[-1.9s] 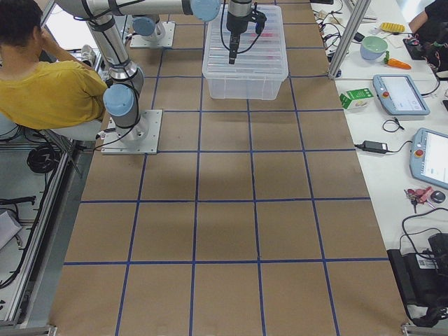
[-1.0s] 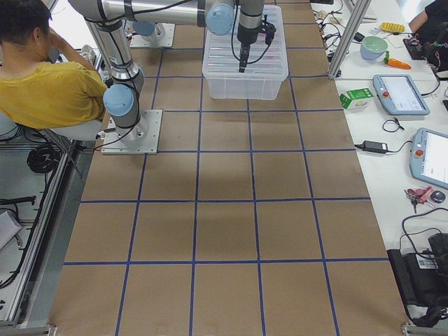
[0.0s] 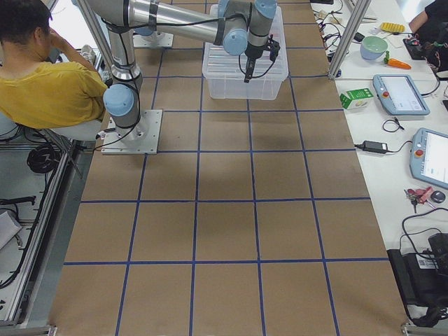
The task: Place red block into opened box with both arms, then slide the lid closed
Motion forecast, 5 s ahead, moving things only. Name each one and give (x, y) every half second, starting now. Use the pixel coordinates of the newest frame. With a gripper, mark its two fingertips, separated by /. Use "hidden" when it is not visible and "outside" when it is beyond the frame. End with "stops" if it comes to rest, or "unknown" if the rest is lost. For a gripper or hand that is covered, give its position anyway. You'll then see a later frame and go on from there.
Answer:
clear plastic box lid: (246, 41) (246, 41) (246, 42) (246, 43) (247, 47) (247, 51) (247, 56) (247, 60) (247, 63) (247, 65) (247, 66)
robot's right gripper: (248, 68)/(246, 82) (246, 73)/(244, 86) (247, 76)/(246, 89) (249, 78)/(248, 92) (251, 83)/(249, 97) (251, 88)/(250, 102) (251, 94)/(251, 109) (251, 99)/(251, 114) (251, 103)/(251, 119) (251, 107)/(251, 123) (251, 101)/(251, 117)

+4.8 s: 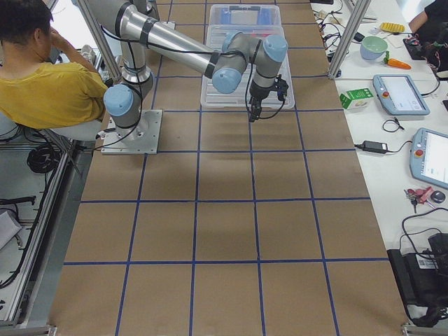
robot's left gripper: outside outside outside outside (240, 2)/(237, 8) (242, 8)/(240, 14) (242, 13)/(241, 18) (243, 15)/(243, 17) (245, 2)/(245, 4) outside (242, 4)/(242, 7)
robot's right gripper: (252, 105)/(251, 121) (248, 91)/(248, 107) (236, 71)/(236, 87) (229, 67)/(229, 83) (229, 66)/(228, 82) (229, 61)/(230, 76) stops

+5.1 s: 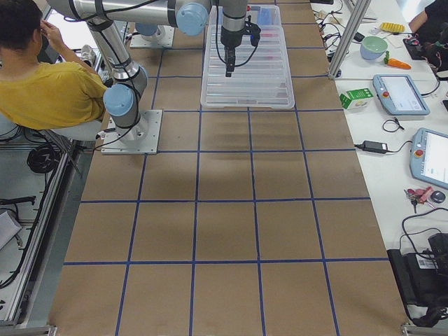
robot's left gripper: (241, 8)/(241, 11) (240, 22)/(239, 25) (238, 29)/(238, 32) (237, 34)/(236, 37) (235, 36)/(235, 39) (238, 31)/(237, 38) (242, 16)/(241, 24) outside outside outside outside
robot's right gripper: (227, 62)/(228, 77) (227, 62)/(228, 77) (228, 62)/(228, 77) (227, 62)/(228, 77) (228, 62)/(228, 77) (228, 63)/(229, 78) (229, 66)/(229, 81) (238, 79)/(236, 95) (248, 98)/(248, 114) (246, 111)/(246, 127) (245, 114)/(244, 130)

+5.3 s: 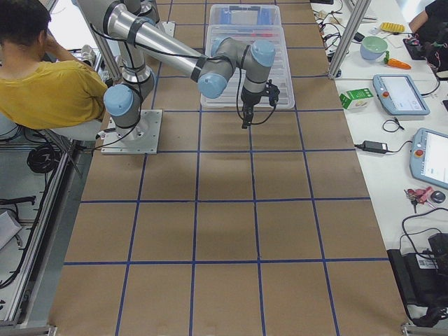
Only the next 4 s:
clear plastic box lid: (247, 66) (247, 59) (246, 52) (246, 46) (245, 41) stops
robot's right gripper: (245, 112)/(244, 128) (245, 105)/(246, 121) (245, 94)/(247, 109) (244, 84)/(245, 99) (243, 81)/(244, 95) (248, 74)/(250, 88) (246, 55)/(246, 70) (239, 54)/(239, 68) (238, 53)/(238, 67)

